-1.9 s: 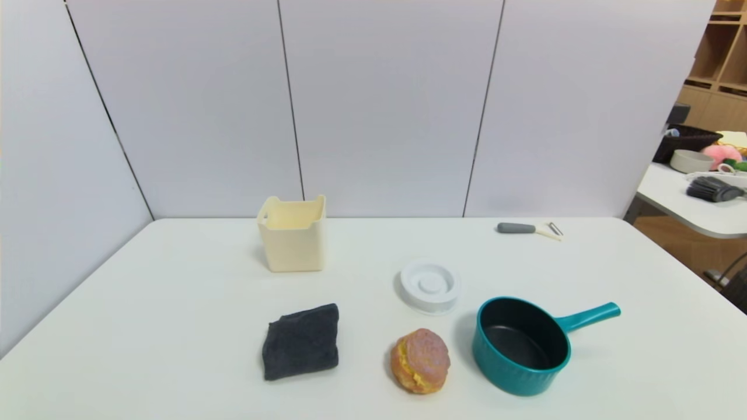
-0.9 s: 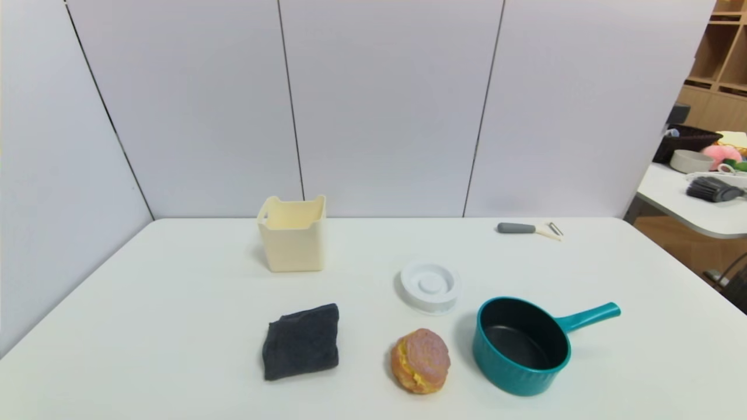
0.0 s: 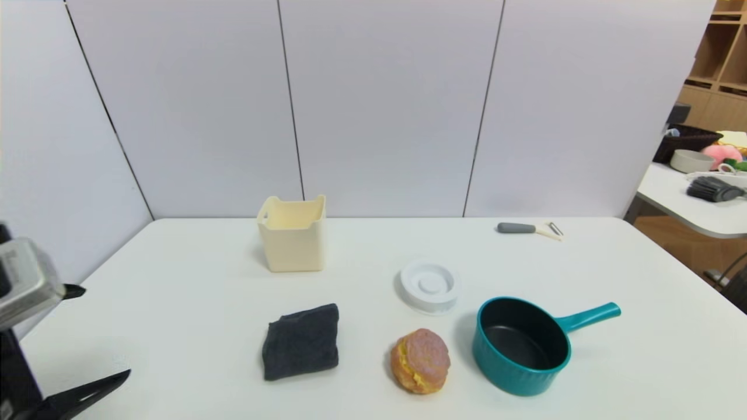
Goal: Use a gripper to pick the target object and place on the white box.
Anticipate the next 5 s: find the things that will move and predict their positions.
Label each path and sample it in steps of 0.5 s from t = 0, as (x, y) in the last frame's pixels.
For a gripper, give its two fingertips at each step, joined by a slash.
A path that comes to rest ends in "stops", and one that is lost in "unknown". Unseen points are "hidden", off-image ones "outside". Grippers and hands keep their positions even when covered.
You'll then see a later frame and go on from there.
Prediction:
robot's left gripper: (53, 292)/(106, 367) (223, 263)/(239, 338) (341, 243)/(354, 315) (440, 264)/(456, 345) (498, 301)/(515, 390) (508, 327)/(524, 413) (513, 337)/outside (514, 340)/outside (512, 345)/outside (508, 342)/outside (506, 340)/outside

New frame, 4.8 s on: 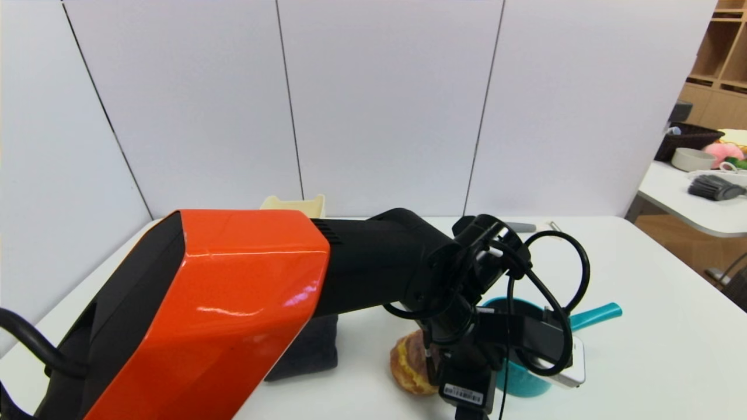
teal saucepan: (531, 343) (512, 338) (497, 332) (483, 308) (406, 230) (320, 172) (289, 157) (292, 164) (295, 174) (297, 182) (298, 190)
robot's left gripper: (506, 340)/outside (505, 351)/(501, 406) (505, 374)/(504, 379) (495, 349)/(495, 354) (409, 248)/(409, 252) (318, 184)/(319, 187) (296, 173)/(297, 175) (300, 179)/(302, 182) (305, 197)/(306, 200) (307, 201)/(308, 203) (307, 200)/(310, 209)

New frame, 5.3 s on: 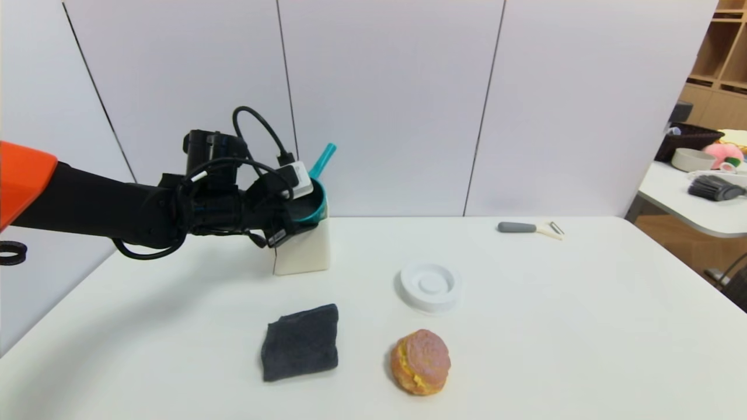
robot's left gripper: (303, 191)/(314, 217) (296, 169)/(314, 208) (263, 132)/(292, 181) (142, 135)/(193, 200) (0, 244)/(84, 306) outside/(47, 396) outside stops

